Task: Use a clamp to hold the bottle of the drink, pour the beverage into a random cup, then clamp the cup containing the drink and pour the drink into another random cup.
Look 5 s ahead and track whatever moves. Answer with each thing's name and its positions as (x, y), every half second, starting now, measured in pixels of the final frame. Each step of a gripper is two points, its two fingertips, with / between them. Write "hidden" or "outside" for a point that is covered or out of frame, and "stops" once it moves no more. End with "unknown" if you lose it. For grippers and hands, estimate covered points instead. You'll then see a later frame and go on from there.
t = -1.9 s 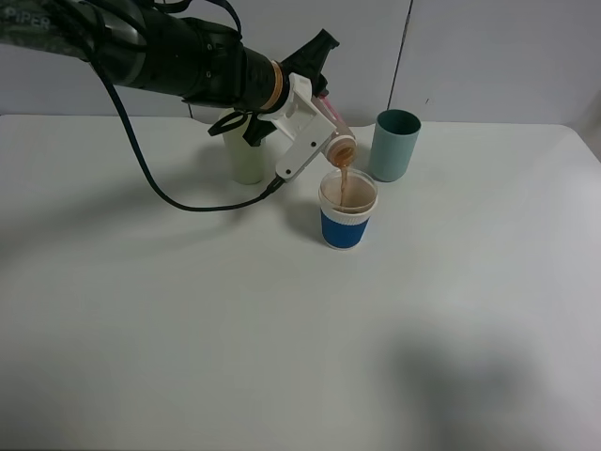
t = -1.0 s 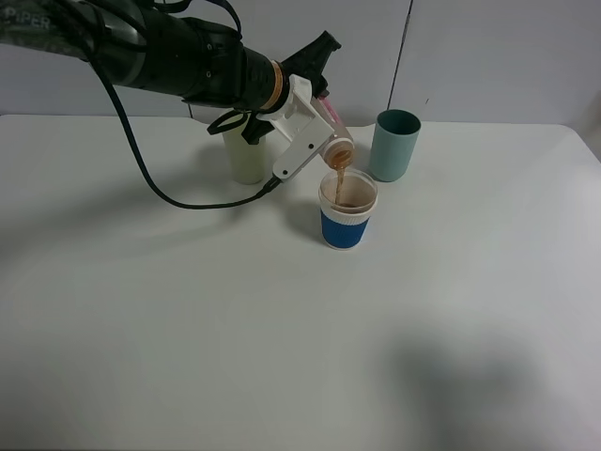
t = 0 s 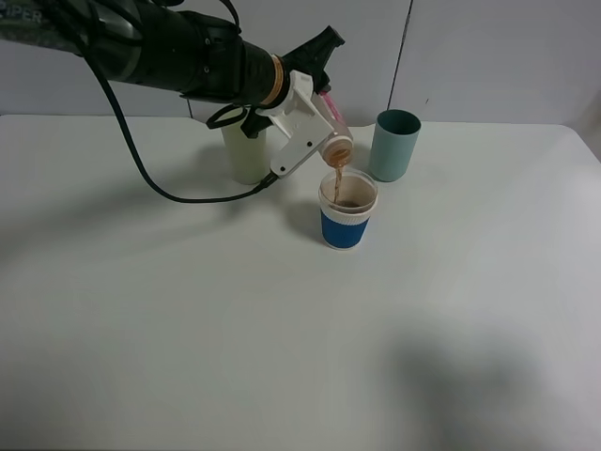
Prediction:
clear plastic drink bottle: (316, 111) (317, 111) (318, 112) (321, 111) (328, 105) (336, 100) (341, 90) (345, 84) (348, 79) (351, 74) (373, 45)
left gripper: (290, 119)/(327, 88) (291, 119)/(328, 89) (291, 119)/(329, 89) (294, 117)/(332, 88) (301, 111)/(341, 81) (309, 105)/(350, 75) (314, 93)/(356, 62) (318, 86)/(360, 54) (320, 80)/(363, 48) (323, 74)/(366, 42) (343, 66)/(359, 14)

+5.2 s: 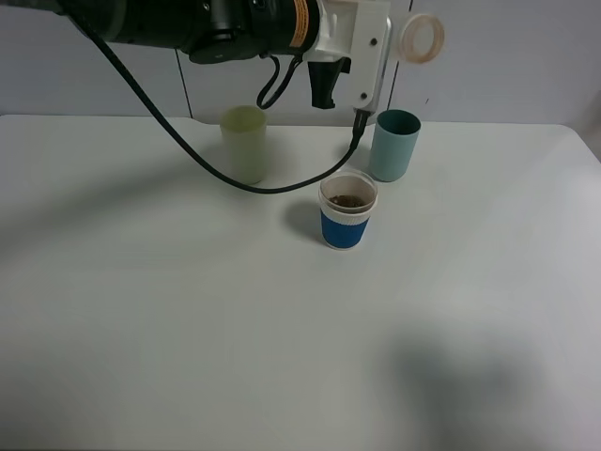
clear plastic drink bottle: (380, 36) hidden hidden (110, 37) (80, 78) (104, 129) (119, 168) (120, 173) stops
left gripper: (350, 64)/(357, 5) outside outside (139, 67)/(92, 49) (114, 108)/(65, 94) (136, 155)/(90, 141) (148, 192)/(105, 177) (149, 195)/(106, 180) (153, 195)/(103, 178) (159, 192)/(89, 173) (152, 159)/(78, 148)

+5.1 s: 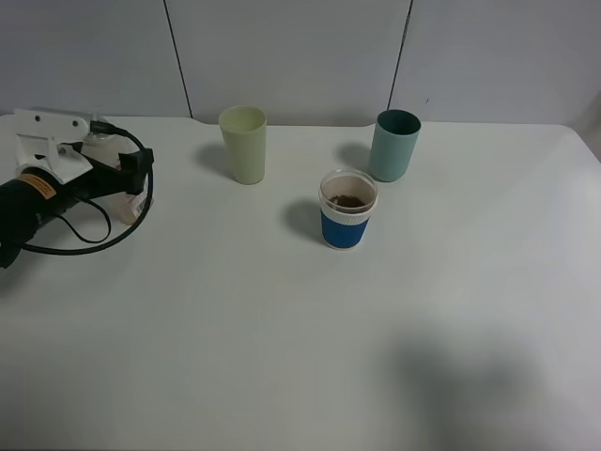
left gripper: (150, 154)/(77, 144) (129, 90)/(54, 85) outside outside outside outside outside outside outside outside outside

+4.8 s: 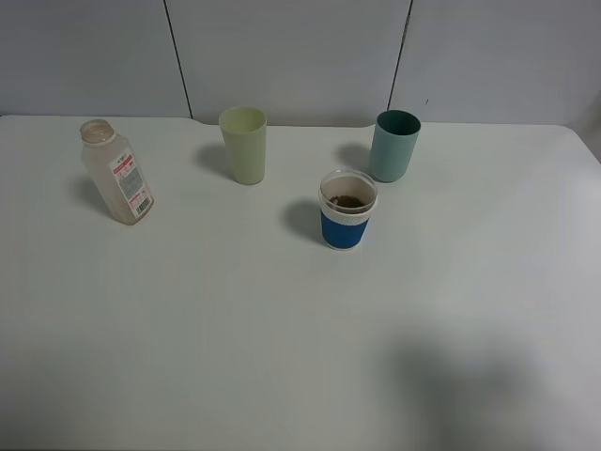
right gripper: outside outside outside outside outside (424, 215)/(431, 210) (418, 231)/(425, 225) (420, 264)/(427, 258) (418, 270)/(442, 254) (411, 265)/(459, 233) (404, 262)/(472, 219)

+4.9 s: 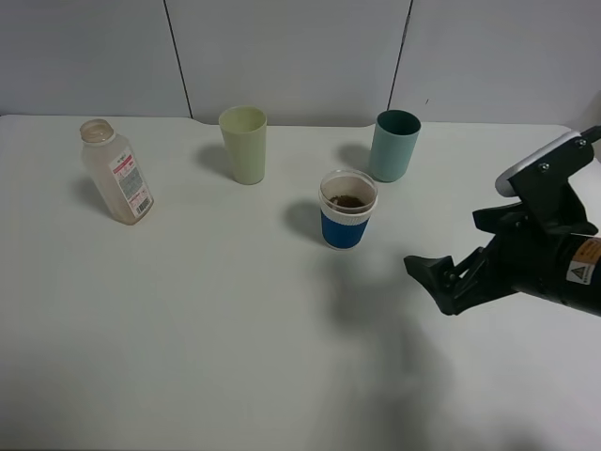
cup with blue and white sleeve: (347, 210) (347, 210) (347, 210) (347, 210) (347, 210) (347, 210) (347, 210) (335, 204) (316, 204) (317, 176) (324, 141)
right gripper: (406, 260)/(474, 216) (396, 274)/(461, 233) (385, 270)/(448, 229) (370, 250)/(434, 211) (358, 251)/(421, 213) (347, 259)/(407, 221) (325, 249)/(384, 212) (294, 238)/(354, 200) (290, 228)/(335, 202) (288, 200)/(336, 177) (292, 167)/(342, 145)

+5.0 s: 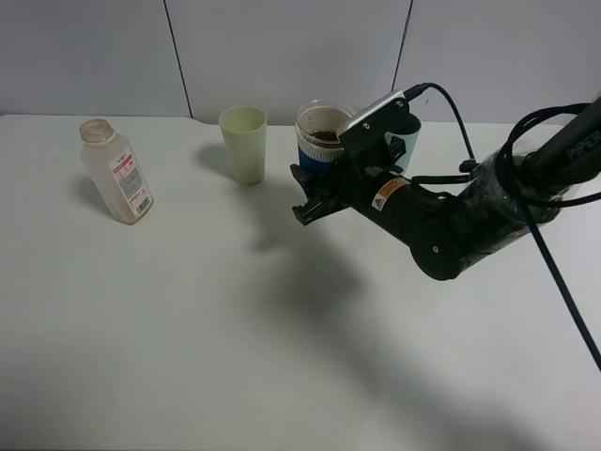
cup with blue and white sleeve: (324, 141) (335, 114) (348, 95) (353, 84) (343, 72) (324, 64) (299, 59) (280, 58) (271, 64) (262, 70) (250, 46)
right gripper: (292, 167)/(342, 145) (305, 144)/(355, 121) (319, 127)/(369, 103) (327, 117)/(375, 92) (321, 105)/(366, 79) (308, 96)/(345, 70) (288, 90)/(317, 63) (274, 88)/(296, 59) (269, 91)/(287, 63) (264, 95)/(278, 66) (255, 74)/(268, 43)

